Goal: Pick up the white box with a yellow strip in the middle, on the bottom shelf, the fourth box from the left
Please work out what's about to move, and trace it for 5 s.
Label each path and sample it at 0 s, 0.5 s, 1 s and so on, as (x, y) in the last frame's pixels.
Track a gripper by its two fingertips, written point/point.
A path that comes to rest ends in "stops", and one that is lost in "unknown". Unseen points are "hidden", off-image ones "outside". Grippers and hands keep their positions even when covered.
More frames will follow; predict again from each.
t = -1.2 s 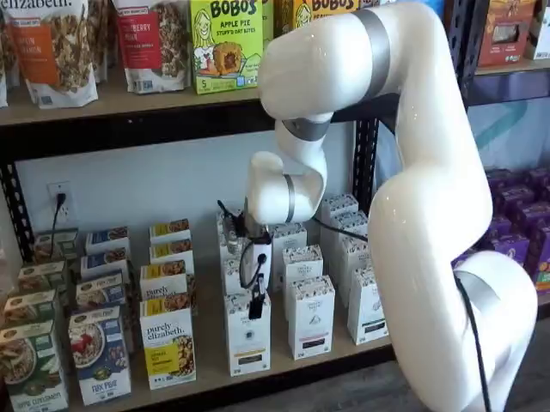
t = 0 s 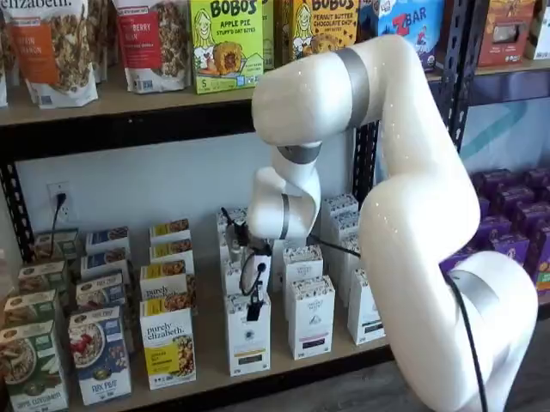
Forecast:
gripper: (253, 317)/(246, 289) (251, 316)/(244, 288) (252, 315)/(245, 287) (253, 315)/(246, 288) (254, 320)/(247, 294) (253, 324)/(246, 299) (253, 326)/(246, 301) (253, 324)/(247, 304) (253, 325)/(248, 305) stops

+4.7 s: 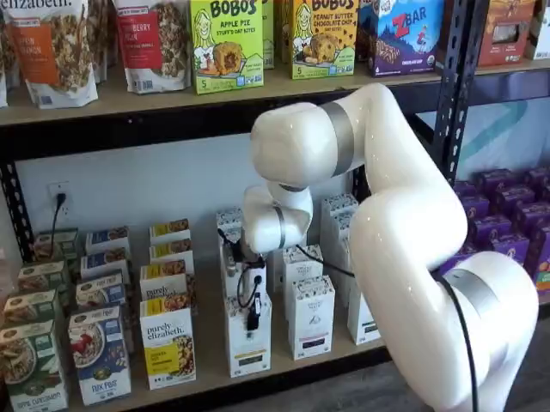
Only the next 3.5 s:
white box with yellow strip: (248, 336) (250, 337) (253, 342) (256, 349) (259, 350) (262, 345) (265, 330) (268, 316)
gripper: (252, 323)/(248, 308) (254, 325)/(250, 310) (257, 327)/(253, 312) (262, 336)/(257, 319) (266, 339)/(260, 322) (270, 329)/(264, 310) (272, 313)/(266, 295) (275, 297)/(269, 279)

